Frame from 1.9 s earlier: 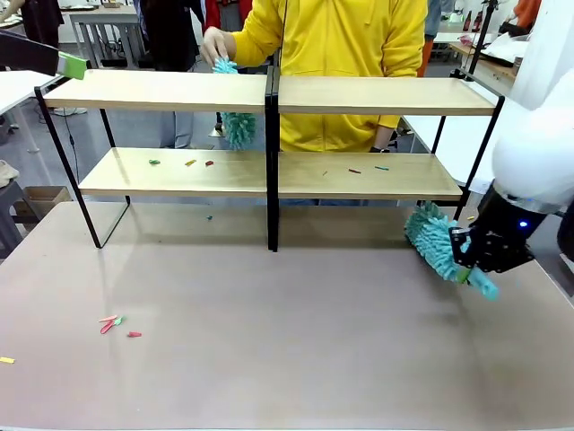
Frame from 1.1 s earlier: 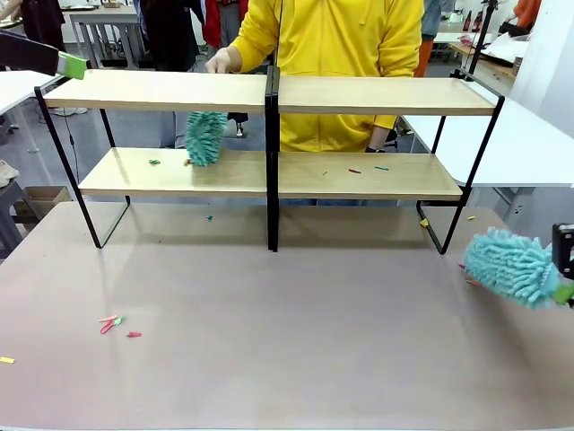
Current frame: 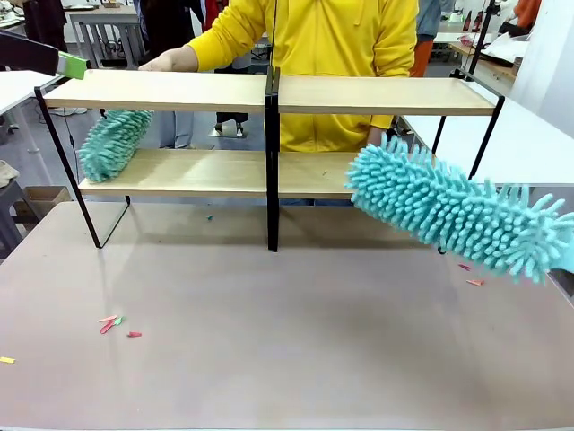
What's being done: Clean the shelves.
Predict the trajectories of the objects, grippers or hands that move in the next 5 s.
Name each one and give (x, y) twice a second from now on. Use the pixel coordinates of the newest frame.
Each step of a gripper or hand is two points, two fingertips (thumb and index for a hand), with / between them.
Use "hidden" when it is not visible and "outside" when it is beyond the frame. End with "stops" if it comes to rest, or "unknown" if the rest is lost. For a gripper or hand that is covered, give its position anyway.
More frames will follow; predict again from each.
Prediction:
light turquoise microfiber duster: (493, 220) (538, 49) (525, 58) (511, 63) (457, 240) (440, 265) (434, 253) (431, 244) (429, 234) (432, 239) (436, 243)
teal microfiber duster: (124, 131) (103, 117) (205, 115) (251, 184) hidden hidden (300, 179) (296, 151) (292, 124) (331, 131) (371, 138)
hand on the left: (152, 75)/(138, 76) (161, 75)/(145, 73) (205, 81)/(192, 84) (234, 156)/(227, 163) (245, 166)/(239, 174) (254, 152)/(248, 161) (265, 131)/(260, 141) (288, 105)/(279, 112) (310, 78)/(299, 83) (332, 84)/(322, 89) (353, 90)/(346, 96)
hand on the right: (363, 172)/(369, 182) (363, 172)/(369, 182) (362, 172)/(368, 182) (360, 175)/(365, 185) (363, 186)/(369, 198) (361, 186)/(363, 202) (360, 183)/(360, 200) (371, 178)/(373, 191) (381, 172)/(387, 182) (380, 153)/(385, 162) (379, 134)/(384, 143)
robot's right gripper: outside outside outside outside (510, 283)/(508, 286) (531, 311)/(529, 315) (480, 281)/(475, 282) (458, 269)/(453, 270) (454, 264)/(449, 264) (460, 259)/(455, 259) (456, 266)/(451, 265)

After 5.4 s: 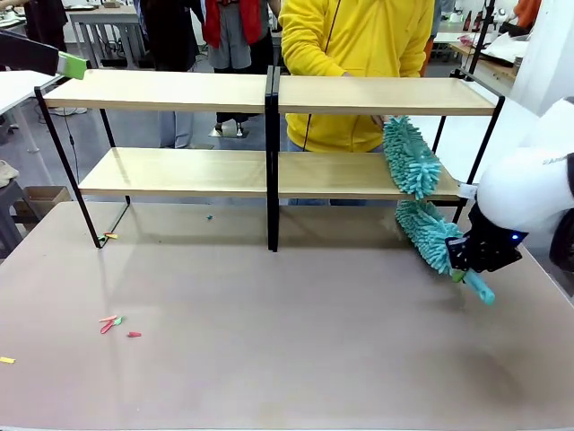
light turquoise microfiber duster: (439, 246) (473, 264) (515, 258) (511, 246) (485, 223) (492, 147) (491, 143) (488, 153) (488, 154) (488, 154) (439, 256)
teal microfiber duster: (402, 144) (422, 144) (403, 132) (337, 150) (274, 184) hidden hidden hidden hidden (271, 187) (274, 187)
hand on the left: (370, 94)/(365, 101) (375, 95)/(371, 103) (341, 90)/(335, 97) (294, 119)/(287, 125) (258, 163)/(252, 171) (249, 177)/(244, 190) (245, 184)/(241, 199) (248, 179)/(244, 193) (256, 172)/(252, 183) (265, 164)/(259, 173) (269, 164)/(264, 173)
hand on the right: (378, 119)/(383, 127) (386, 119)/(395, 128) (357, 114)/(356, 120) (350, 139)/(347, 146) (367, 180)/(371, 192) (361, 191)/(365, 203) (359, 191)/(363, 203) (363, 187)/(367, 199) (370, 182)/(375, 193) (377, 176)/(382, 187) (375, 175)/(380, 186)
robot's right gripper: (461, 279)/(455, 278) (503, 296)/(496, 294) (565, 312)/(556, 309) outside outside outside outside outside outside outside (562, 318)/(570, 322)

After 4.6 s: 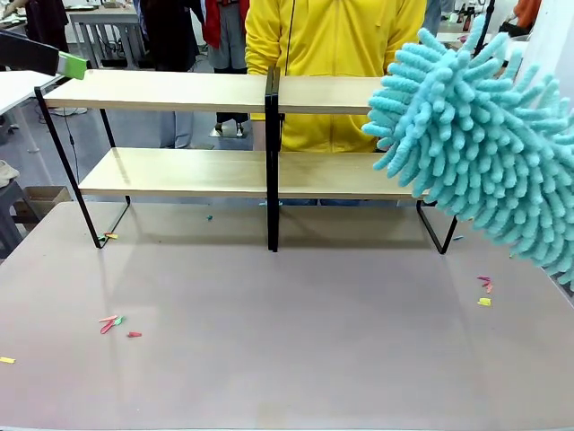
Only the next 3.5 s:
light turquoise microfiber duster: (488, 154) (436, 256) (425, 258) (425, 267) (412, 293) (417, 286) (412, 286) (410, 286)
robot's left gripper: (79, 70)/(35, 50) (83, 92)/(45, 78) (9, 193)/(22, 213) (17, 213)/(29, 239) (60, 260)/(67, 300) stops
robot's right gripper: outside (534, 314)/(539, 318) (492, 290)/(493, 293) (489, 310)/(491, 313) (478, 315)/(480, 317) (478, 302)/(476, 306) (487, 235)/(472, 235) (473, 235)/(472, 222)

